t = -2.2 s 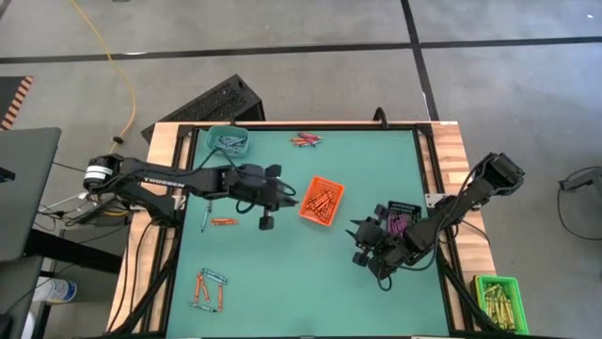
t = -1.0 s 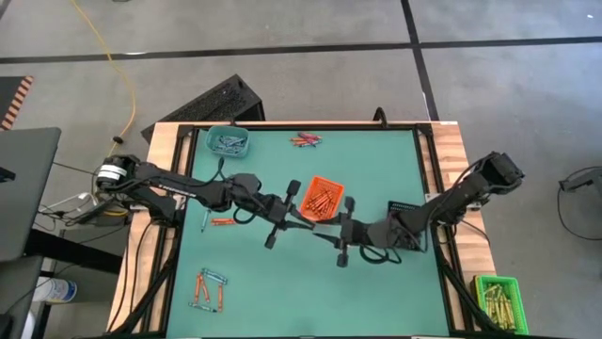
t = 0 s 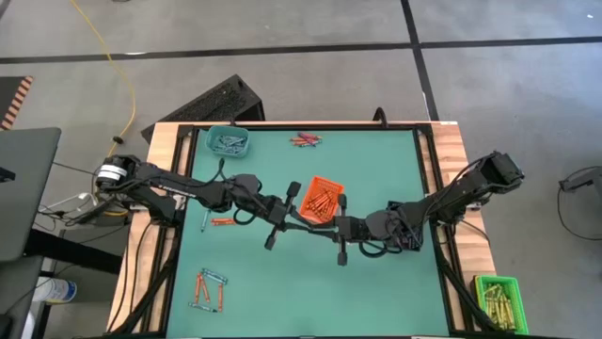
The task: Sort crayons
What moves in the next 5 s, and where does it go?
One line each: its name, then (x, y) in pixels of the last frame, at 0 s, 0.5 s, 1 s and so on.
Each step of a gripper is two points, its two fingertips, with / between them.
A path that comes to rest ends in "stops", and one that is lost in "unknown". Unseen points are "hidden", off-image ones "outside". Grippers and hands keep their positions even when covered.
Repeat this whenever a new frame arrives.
purple crayon: (312, 227) (331, 227) hidden hidden hidden hidden (398, 225) hidden hidden hidden hidden
robot's left gripper: (313, 226)/(313, 227) (312, 216)/(309, 225) (301, 230)/(298, 239) (297, 245)/(293, 254) (295, 250)/(291, 259) (291, 238)/(288, 247) (238, 194)/(241, 202) (219, 194)/(224, 200) stops
robot's right gripper: (309, 231)/(309, 230) (328, 228)/(328, 228) (392, 223)/(392, 223) (407, 228)/(407, 228) (405, 230)/(410, 226) (404, 230)/(410, 226) (393, 227)/(398, 221) (373, 227)/(376, 219) stops

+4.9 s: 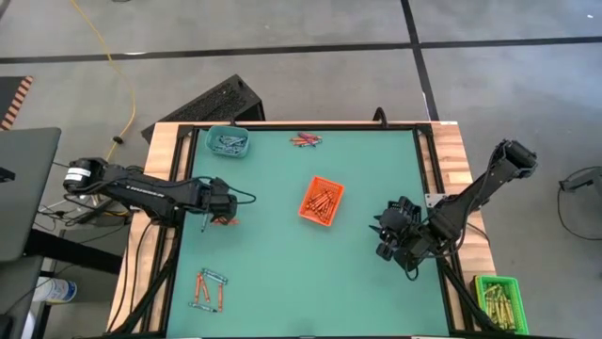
robot's left gripper: (216, 197)/(221, 202) (207, 198)/(213, 203) (213, 203)/(215, 204) (218, 203)/(218, 203) (253, 193)/(253, 193) (288, 204)/(288, 205) (312, 227)/(312, 227) (316, 230)/(316, 230) stops
robot's right gripper: (370, 226)/(373, 218) (369, 226)/(373, 218) (370, 226)/(373, 218) (369, 226)/(373, 219) (365, 230)/(368, 222) (346, 234)/(349, 225) (322, 233)/(323, 223) (321, 234)/(322, 224) (318, 234)/(318, 224) (306, 236)/(306, 229) (312, 239)/(312, 236)

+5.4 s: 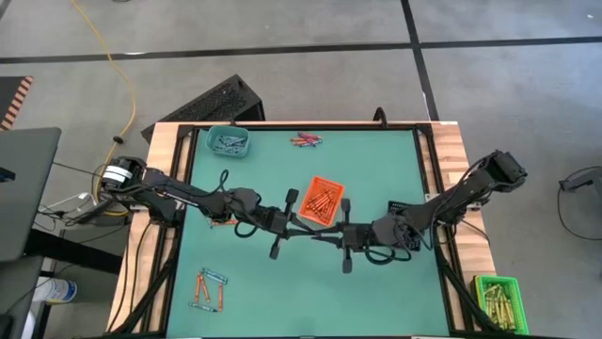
purple crayon: (315, 233) (359, 209) (374, 214) (389, 220) (398, 223) hidden hidden hidden hidden (401, 223) (401, 223)
robot's left gripper: (315, 233)/(315, 233) (308, 234)/(307, 239) (311, 255)/(310, 259) (309, 262)/(307, 265) (307, 256)/(306, 260) (264, 224)/(263, 228) (218, 213)/(219, 217) (233, 223)/(233, 227) stops
robot's right gripper: (312, 236)/(312, 235) (354, 210)/(354, 210) (406, 214)/(406, 214) (403, 219)/(407, 218) (398, 218)/(405, 213) (383, 216)/(389, 210) (371, 219)/(376, 212) (368, 224)/(372, 216) stops

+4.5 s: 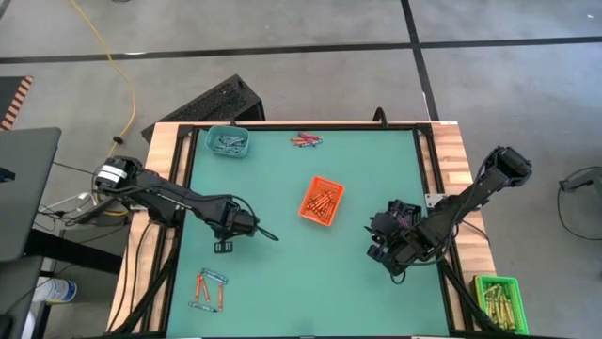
orange crayon: hidden hidden hidden hidden hidden hidden hidden hidden (300, 207) (307, 206) (314, 204)
robot's left gripper: (227, 226)/(227, 230) (229, 224)/(229, 228) (226, 219)/(227, 222) (228, 221)/(229, 224) (229, 222)/(229, 225) (230, 220)/(230, 220) (232, 219)/(233, 219) (266, 224)/(266, 224) (302, 208)/(302, 208) (316, 197)/(316, 198) (320, 198)/(321, 200)

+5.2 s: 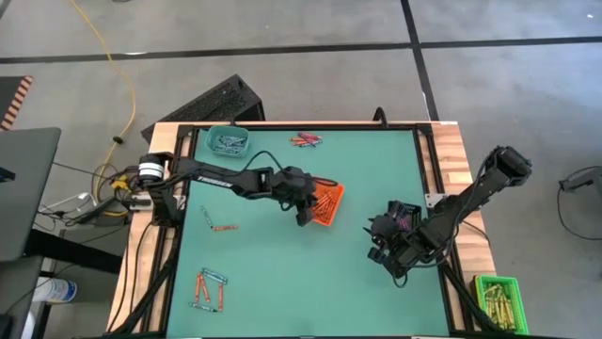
orange crayon: (225, 228) (225, 228) hidden hidden hidden hidden hidden (310, 208) (315, 206) (319, 203) (321, 202)
robot's left gripper: (318, 199)/(319, 203) (295, 217)/(293, 225) (242, 222)/(241, 229) (227, 223)/(227, 230) (228, 228)/(228, 230) (240, 231)/(240, 231) (283, 232)/(283, 232) (314, 210)/(314, 210) (320, 207)/(320, 208) (320, 205)/(321, 212) (275, 244)/(272, 251)

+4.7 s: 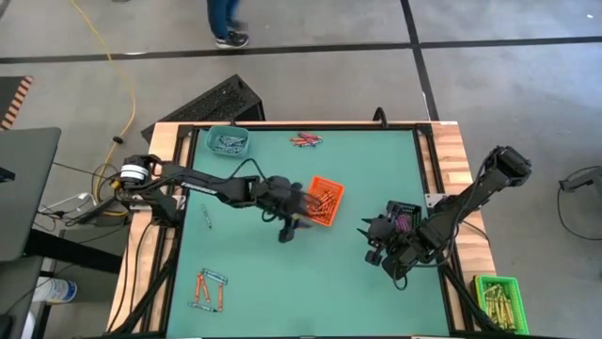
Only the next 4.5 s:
robot's left gripper: (314, 217)/(313, 225) (261, 255)/(258, 262) (221, 224)/(220, 232) (208, 222)/(207, 229) (204, 219)/(203, 226) (203, 218)/(202, 223) (202, 218)/(200, 223) (213, 226)/(212, 227) (236, 230)/(236, 230) (267, 232)/(267, 232)
robot's right gripper: (358, 228)/(361, 220) (354, 230)/(357, 222) (346, 232)/(348, 224) (346, 233)/(348, 224) (346, 233)/(349, 224) (349, 233)/(351, 224) (349, 235)/(351, 226) stops

